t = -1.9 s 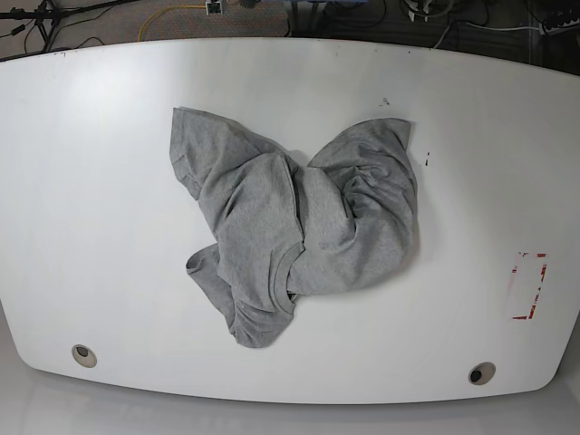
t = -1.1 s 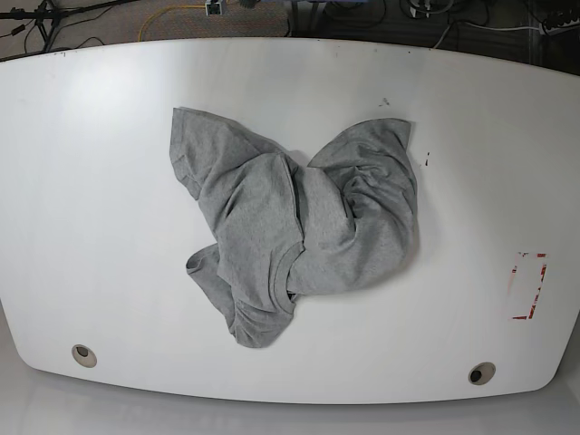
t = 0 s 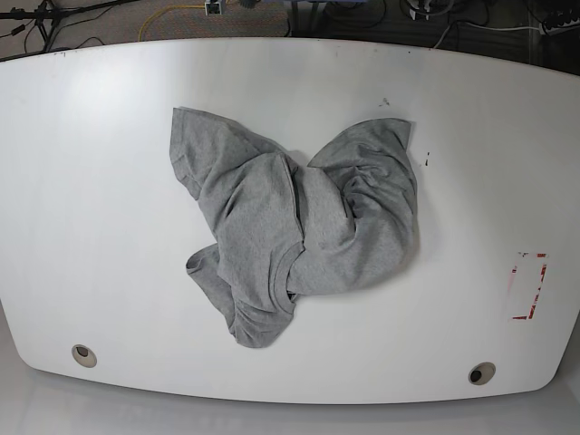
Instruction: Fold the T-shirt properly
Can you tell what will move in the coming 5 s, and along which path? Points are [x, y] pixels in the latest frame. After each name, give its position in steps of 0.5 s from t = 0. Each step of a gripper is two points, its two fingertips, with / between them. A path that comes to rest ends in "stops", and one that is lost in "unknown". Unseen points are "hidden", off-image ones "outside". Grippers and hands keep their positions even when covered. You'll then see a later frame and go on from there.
robot's left gripper: outside outside outside outside [428, 7]/[406, 5] [429, 0]/outside outside outside outside [487, 10]/[458, 3] [492, 38]/[449, 29]
robot's right gripper: outside outside outside outside outside outside outside outside outside outside [195, 11]/[190, 11]

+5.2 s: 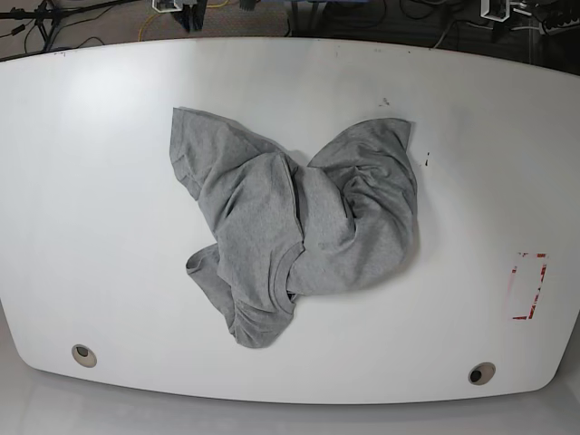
robot's left gripper: [492, 49]/[450, 39] [488, 74]/[444, 68] [457, 83]/[411, 75] [444, 89]/[395, 79] [446, 96]/[397, 87] [461, 103]/[411, 95] [460, 114]/[412, 103] [456, 130]/[407, 119] [440, 147]/[394, 139] [436, 150]/[393, 144] [421, 149]/[379, 141]
robot's right gripper: [193, 31]/[187, 31] [197, 78]/[191, 78] [203, 125]/[177, 126] [192, 178]/[161, 179] [194, 205]/[165, 207] [203, 195]/[175, 196] [207, 193]/[180, 193] [205, 194]/[203, 194] [208, 187]/[206, 187] [206, 181]/[204, 181] [203, 180]/[201, 180]

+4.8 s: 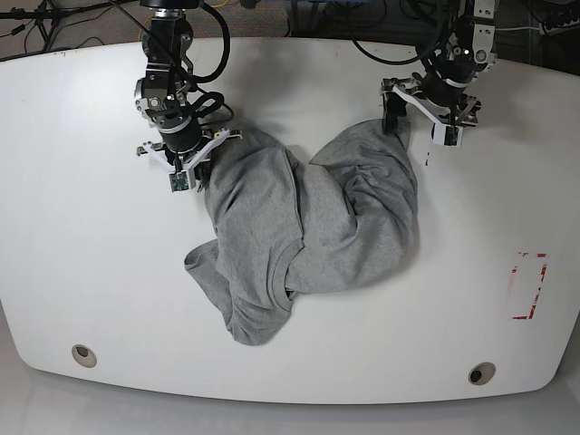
grey T-shirt: [298, 218] [298, 219] [298, 219] [300, 219] [303, 221] [315, 235] [330, 260] [356, 306] [377, 360] [374, 349] [369, 328]
robot's left gripper: [431, 145]/[389, 140] [410, 150]/[369, 141] [403, 150]/[368, 142] [386, 149]/[385, 149] [438, 161]/[437, 161] [497, 223]/[496, 223] [537, 288]/[535, 288] outside outside outside outside
robot's right gripper: [205, 179]/[203, 179] [202, 181]/[200, 182] [202, 182]/[200, 182] [200, 184]/[197, 184] [190, 200]/[188, 201] [178, 241]/[175, 241] [159, 300]/[156, 301] [126, 368]/[123, 368] outside outside [110, 358]/[108, 359]

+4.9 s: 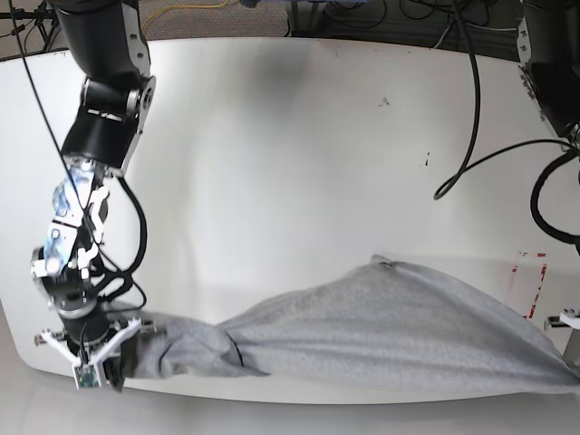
grey T-shirt: [372, 340] [357, 280] [343, 220] [342, 213] stops
robot's left gripper: outside [568, 246]/[567, 246] [554, 176]/[553, 176] [548, 142]/[547, 142] [548, 143]/[547, 143] [548, 143]/[546, 143] [550, 142]/[549, 142] [551, 140]/[550, 140] [551, 141]/[550, 140] [551, 142]/[550, 142] [544, 142]/[542, 142]
robot's right gripper: [109, 387]/[106, 387] [139, 259]/[137, 259] [160, 181]/[158, 181] [164, 166]/[162, 166] [182, 177]/[143, 178] [266, 193]/[225, 209] [297, 195]/[263, 218] [301, 196]/[268, 218] [312, 198]/[278, 220] [283, 216]/[248, 236] [297, 212]/[261, 232]

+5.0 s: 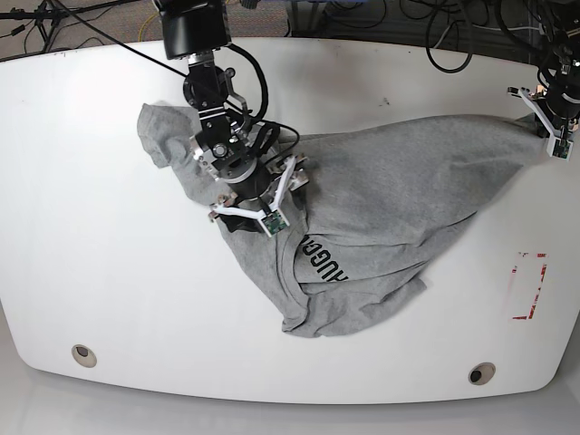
grey T-shirt: [340, 210] [339, 210] [335, 212] [332, 213] [333, 213] [333, 212] [333, 211] [342, 212] [344, 227] [359, 283] [372, 350]
robot's left gripper: [544, 142]/[542, 142] [544, 142]/[543, 142] [543, 143]/[542, 142] [543, 143]/[542, 142] [543, 143]/[542, 142] [543, 143]/[542, 142] [544, 143]/[543, 142] [548, 153]/[546, 153] [576, 227]/[575, 227] outside outside
robot's right gripper: [297, 212]/[261, 232] [320, 197]/[287, 218] [289, 212]/[255, 230] [281, 221]/[246, 239] [277, 212]/[242, 230] [266, 219]/[255, 225] [260, 234]/[258, 235] [224, 240]/[222, 241] [177, 295]/[175, 295] [156, 361]/[154, 362] outside

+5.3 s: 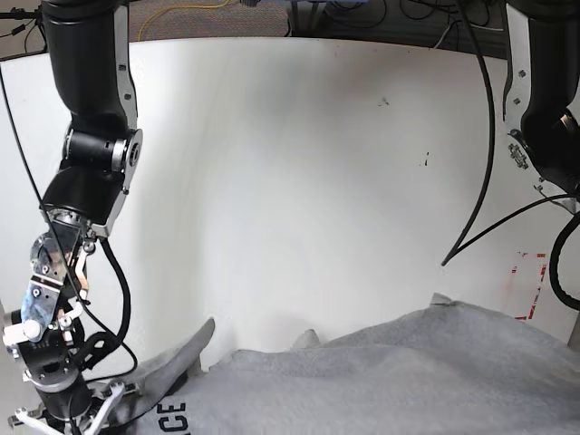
grey T-shirt: [373, 385] [326, 301] [357, 227] [358, 206] [358, 195] stops
robot's left gripper: outside outside outside outside [578, 133]/[577, 133] stops
robot's right gripper: outside [112, 327]/[110, 327] [165, 214]/[163, 214] [173, 168]/[171, 169] [175, 156]/[173, 157] [175, 154]/[173, 155] [200, 156]/[158, 169] [205, 222]/[156, 234] [229, 264]/[186, 274] [242, 256]/[202, 264] [273, 245]/[234, 258]

